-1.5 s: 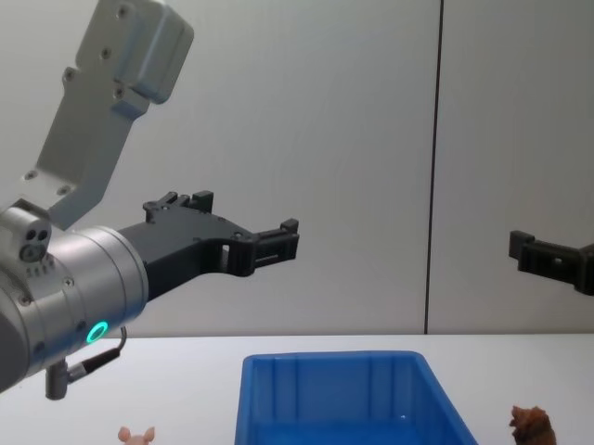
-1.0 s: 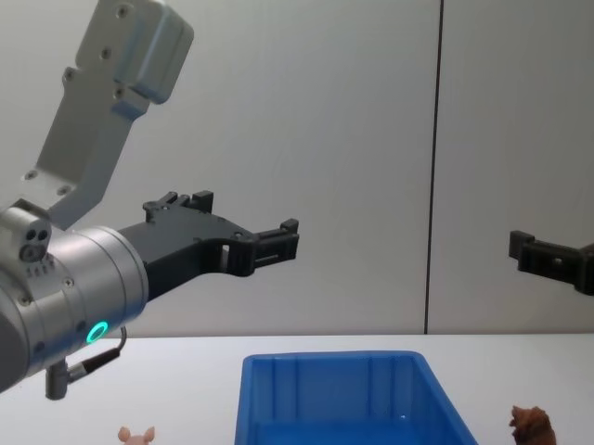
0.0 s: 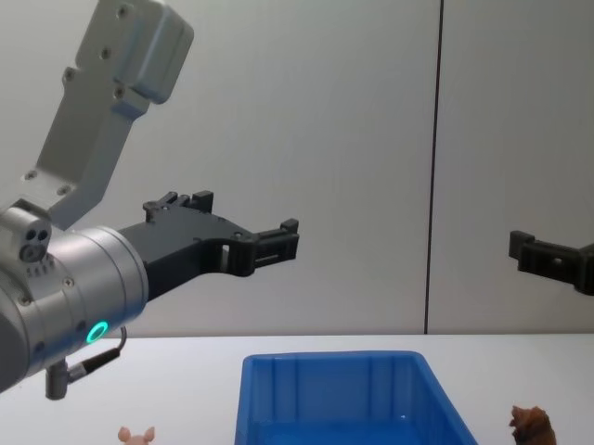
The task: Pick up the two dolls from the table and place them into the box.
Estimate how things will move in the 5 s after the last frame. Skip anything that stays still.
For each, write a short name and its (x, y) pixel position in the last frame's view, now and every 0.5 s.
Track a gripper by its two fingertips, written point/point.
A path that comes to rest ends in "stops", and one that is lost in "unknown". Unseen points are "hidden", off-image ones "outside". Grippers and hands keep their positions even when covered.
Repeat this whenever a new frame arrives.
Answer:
robot's right gripper: (515, 254)/outside (515, 254)/outside (529, 257)/outside outside outside outside outside outside outside outside outside

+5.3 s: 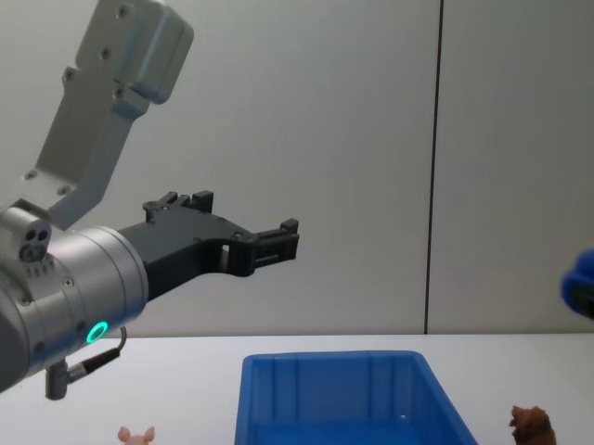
blue toy: (582, 282) (475, 300) (390, 314) hidden hidden hidden hidden hidden hidden hidden hidden
robot's right gripper: (579, 305)/outside (484, 290)/(496, 287) (370, 345)/(384, 341) (305, 379)/(350, 364) (296, 377)/(365, 353) (403, 310)/(472, 294) (530, 316)/outside outside (587, 435)/outside outside outside

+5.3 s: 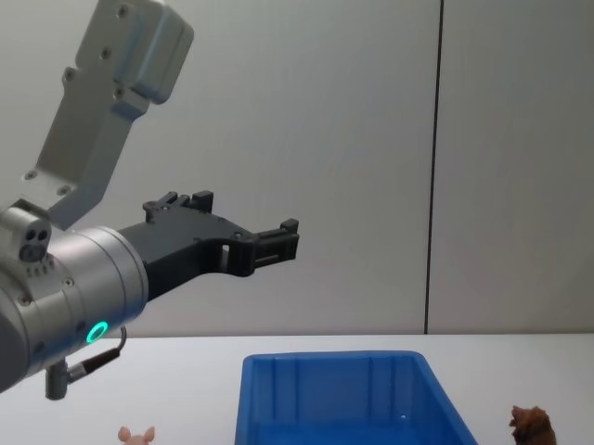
brown toy lion: (535, 430) (535, 430) (536, 426) (540, 408) (540, 337) (476, 281) (403, 274) hidden hidden hidden hidden
robot's right gripper: outside outside outside outside (529, 370)/(551, 365) (461, 312)/(481, 307) (367, 313)/(385, 311) (269, 323)/(310, 325) (234, 321)/(294, 328) (313, 328)/(368, 330) (394, 290)/(445, 288)

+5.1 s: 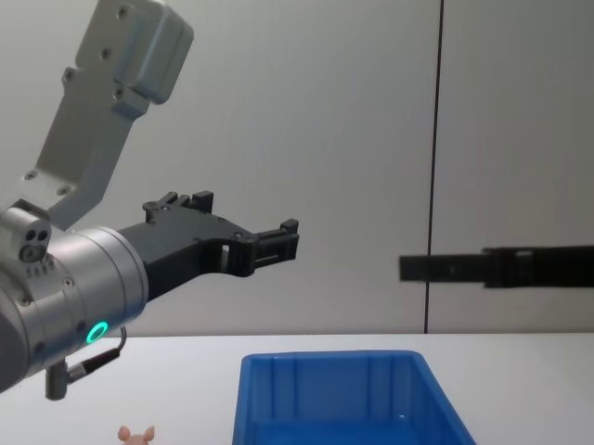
pink toy pig: (136, 439) (136, 439) (136, 439) (136, 439) (136, 439) (136, 439) (136, 439) (136, 439) (134, 438) (136, 432) (150, 383)
robot's left gripper: (209, 202)/(288, 230) (209, 202)/(288, 230) (209, 202)/(288, 230) (189, 224)/(267, 253) (136, 294)/(217, 321) (98, 393)/(182, 413) outside outside outside outside (133, 402)/(173, 405)
robot's right gripper: (404, 281)/(454, 278) (483, 217)/(537, 215) (585, 192)/outside outside outside outside outside stops

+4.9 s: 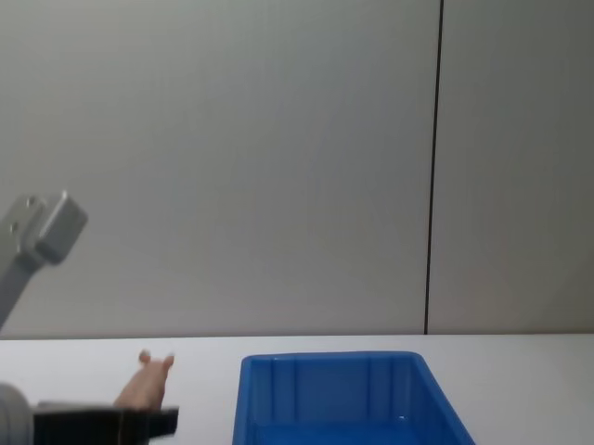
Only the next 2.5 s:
pink toy pig: (143, 397) (196, 297) (269, 262) (337, 321) (376, 438) (376, 438)
robot's left gripper: (126, 420)/(166, 424) (184, 315)/(221, 319) (257, 280)/(292, 283) (326, 317)/(365, 321) (335, 330)/(401, 336) (310, 296)/(378, 304)

